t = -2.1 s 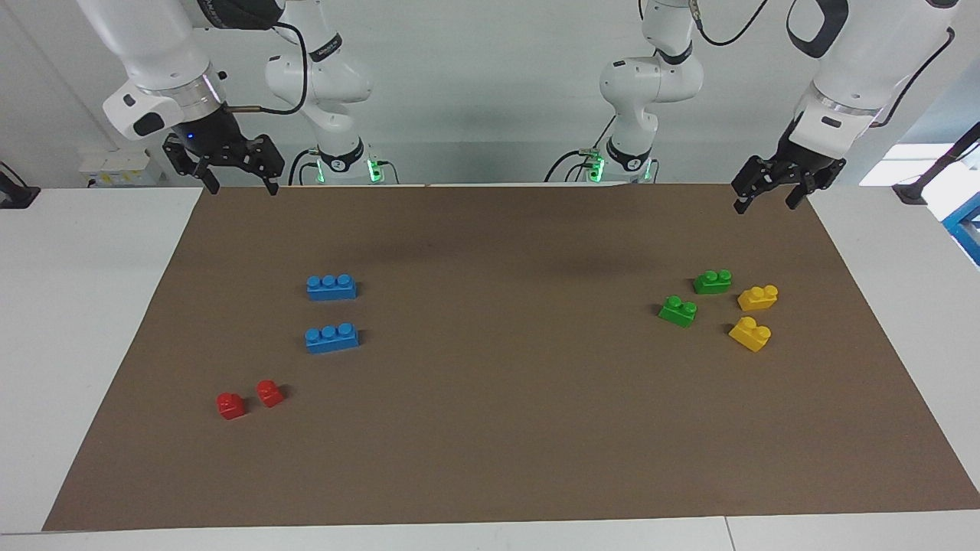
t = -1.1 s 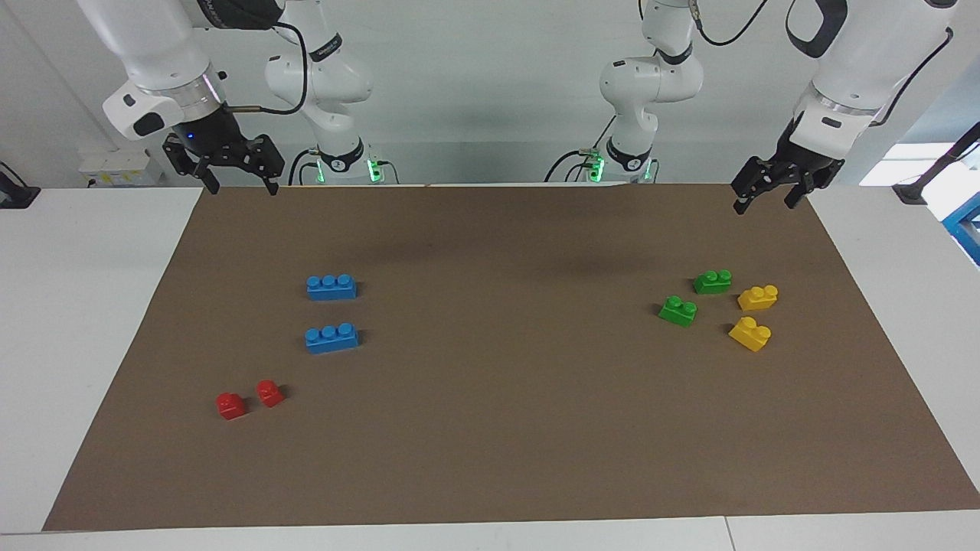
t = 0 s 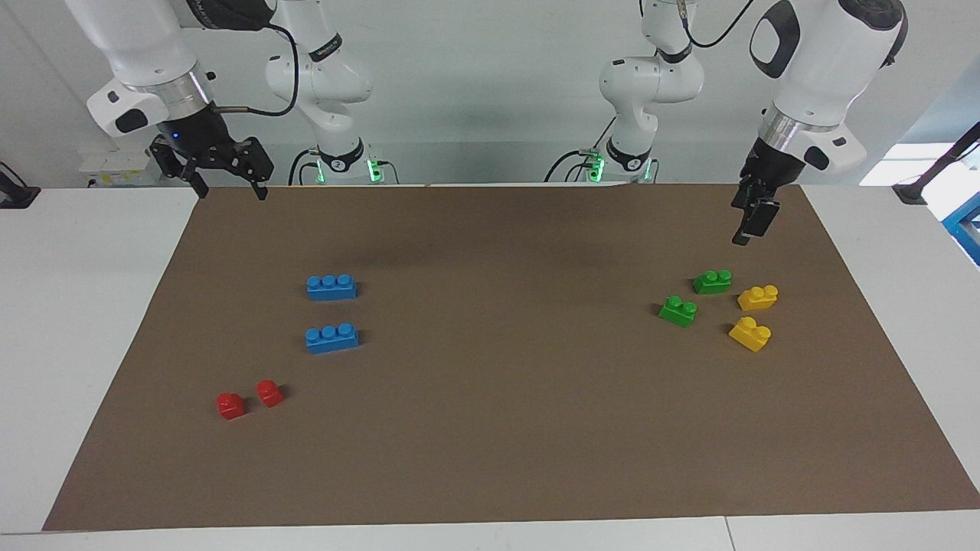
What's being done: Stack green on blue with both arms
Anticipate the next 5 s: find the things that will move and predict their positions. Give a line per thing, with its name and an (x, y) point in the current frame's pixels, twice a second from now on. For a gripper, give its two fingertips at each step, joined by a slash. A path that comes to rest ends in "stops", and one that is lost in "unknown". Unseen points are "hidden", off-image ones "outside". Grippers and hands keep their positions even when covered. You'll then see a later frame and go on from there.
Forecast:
green brick: (678, 311) (678, 311) (678, 311) (678, 311) (678, 311) (677, 311) (675, 311) (676, 311) (684, 305) (697, 274) (697, 242)
robot's left gripper: (742, 241)/(739, 207) (714, 255)/(714, 219) (700, 291)/(701, 255) (696, 320)/(695, 285) (689, 330)/(691, 296) (684, 332)/(688, 300) (682, 330)/(686, 306) (682, 325)/(685, 314) (693, 322)/(696, 310) (706, 290)/(707, 277) (709, 255)/(710, 242)
robot's right gripper: (206, 194)/(261, 195) (185, 204)/(240, 209) (246, 219)/(269, 243) (294, 266)/(290, 304) (312, 298)/(308, 338) (316, 309)/(315, 348) (315, 322)/(314, 360) (311, 331)/(312, 368) (317, 333)/(316, 370) (314, 336)/(316, 369) (316, 346)/(316, 359)

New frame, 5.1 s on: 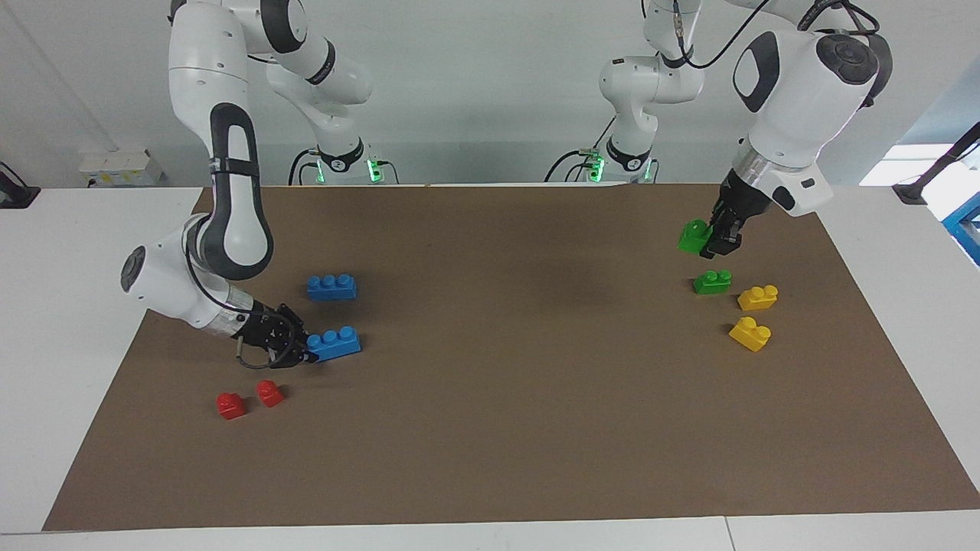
long blue brick: (334, 343) (400, 329) (500, 303) (507, 308) (505, 314) (508, 318) stops
green brick: (697, 237) (697, 240) (697, 242) (661, 245) (603, 253) (566, 269) (535, 282) (524, 291) (516, 300) stops
robot's left gripper: (709, 255)/(709, 241) (712, 255)/(706, 241) (712, 255)/(706, 241) (674, 261)/(669, 247) (613, 265)/(609, 252) (571, 279)/(567, 266) (545, 297)/(542, 285) (533, 308)/(531, 296) (526, 313)/(524, 301) stops
robot's right gripper: (316, 346)/(316, 359) (360, 337)/(359, 352) (479, 303)/(479, 317) (486, 306)/(486, 320) (483, 314)/(482, 327) (490, 317)/(490, 330) stops

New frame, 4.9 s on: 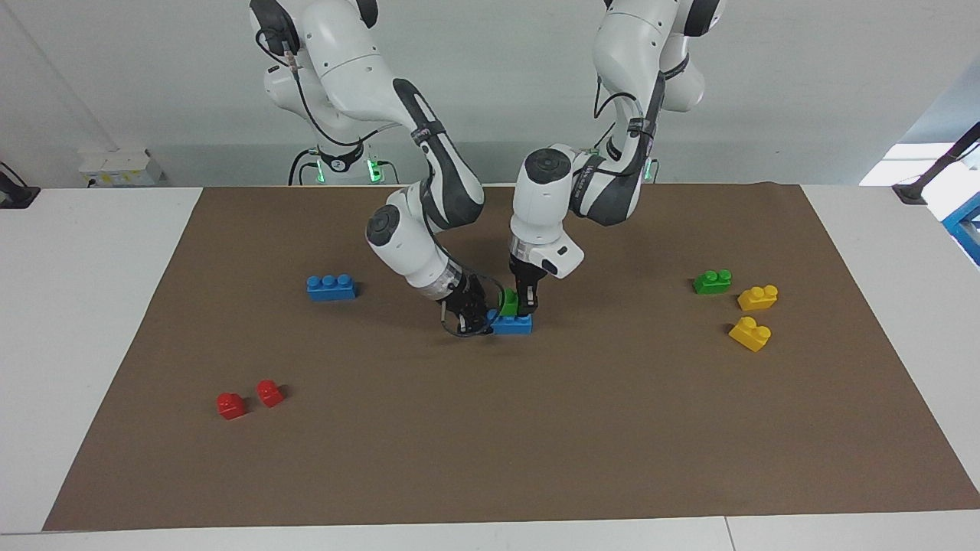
robot's left gripper: (523, 317)/(521, 305) (526, 325)/(524, 313) (526, 327)/(524, 310) (538, 329)/(536, 295) (587, 304)/(582, 269) (654, 289)/(648, 253) (729, 269)/(730, 234) (739, 246)/(766, 222) (738, 221)/(784, 212) (744, 204)/(793, 197) (742, 191)/(788, 186)
robot's right gripper: (490, 319)/(489, 332) (490, 319)/(490, 332) (490, 319)/(490, 332) (490, 319)/(489, 332) (490, 313)/(489, 335) (489, 307)/(487, 342) (453, 306)/(448, 345) (395, 291)/(401, 325) (336, 252)/(357, 276) (270, 197)/(308, 206) (236, 181)/(290, 181)

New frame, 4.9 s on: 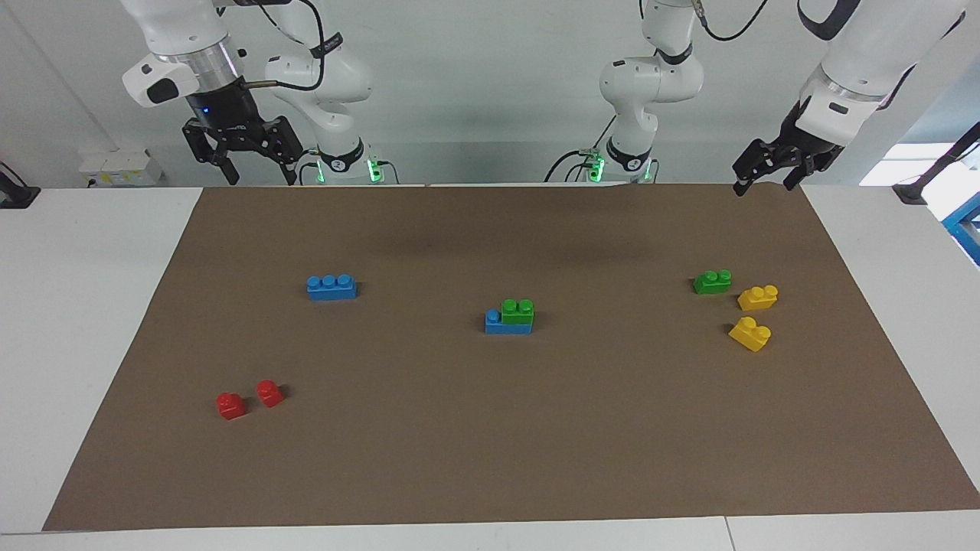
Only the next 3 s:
robot's right gripper: (237, 181)/(291, 181) (239, 196)/(292, 196) (236, 200)/(290, 200) (228, 199)/(283, 202) (231, 196)/(286, 199) stops

